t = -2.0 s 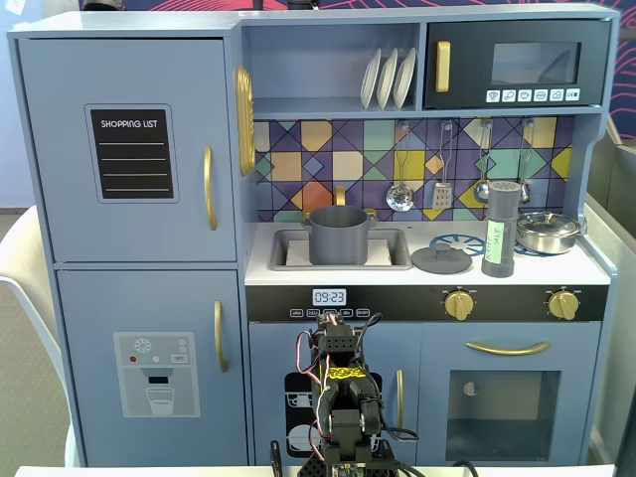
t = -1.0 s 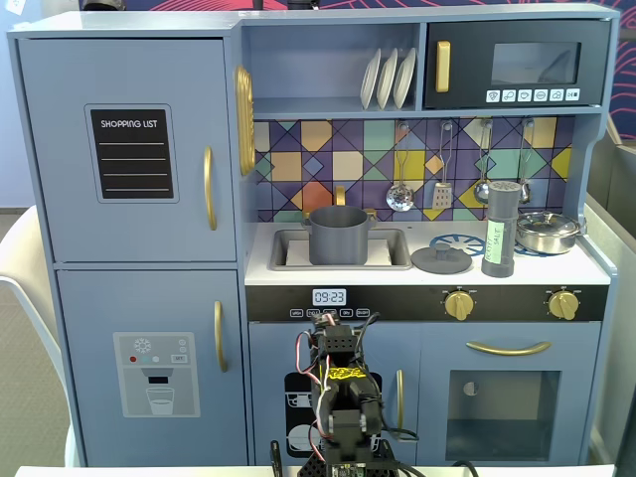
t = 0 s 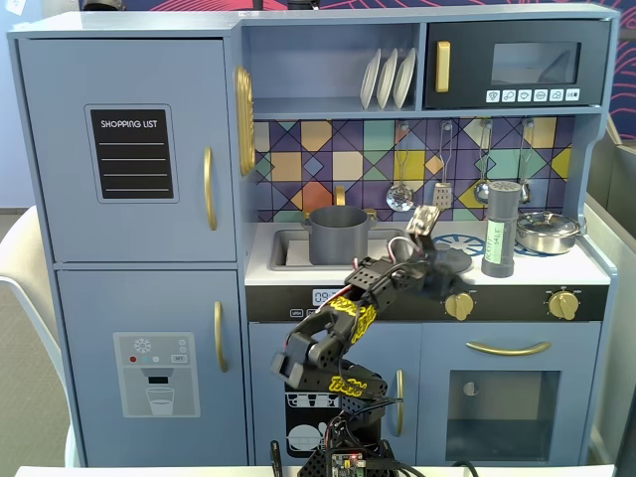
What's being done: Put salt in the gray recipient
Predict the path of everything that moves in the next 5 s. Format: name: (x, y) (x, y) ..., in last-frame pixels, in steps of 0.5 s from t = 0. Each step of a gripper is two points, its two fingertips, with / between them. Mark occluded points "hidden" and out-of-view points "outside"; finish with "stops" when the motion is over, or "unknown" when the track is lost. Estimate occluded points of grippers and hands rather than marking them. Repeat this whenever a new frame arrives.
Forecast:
gray salt shaker with green label: (501, 229) (501, 229) (501, 229) (500, 228) (498, 223) (396, 173) (322, 176) (317, 169) (318, 173) (316, 171) (309, 163)
black robot gripper: (444, 278)/(469, 285) (463, 240)/(503, 236) (480, 230)/(517, 228) (487, 222)/(521, 223) (487, 217)/(519, 221) (391, 162)/(407, 185) (328, 164)/(316, 189) (327, 159)/(308, 179) (329, 164)/(308, 182) (328, 162)/(307, 181) (321, 153)/(304, 175)

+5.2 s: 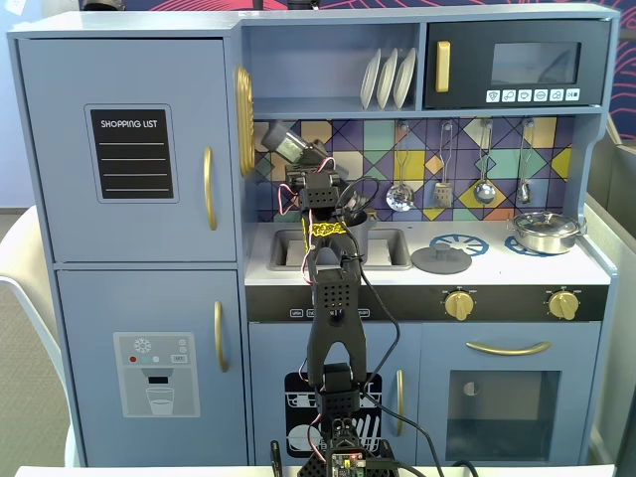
gray salt shaker with green label: (306, 160) (388, 183) (470, 205) (493, 213) (502, 218) (507, 225) (508, 230) stops
black robot gripper: (319, 150)/(302, 173) (389, 174)/(395, 186) (460, 198)/(488, 199) (481, 207)/(514, 207) (489, 213)/(524, 214) (494, 219)/(528, 220) (494, 223)/(532, 222) (494, 240)/(535, 240) (464, 252)/(498, 255) (419, 285)/(442, 287) (373, 318)/(386, 319)

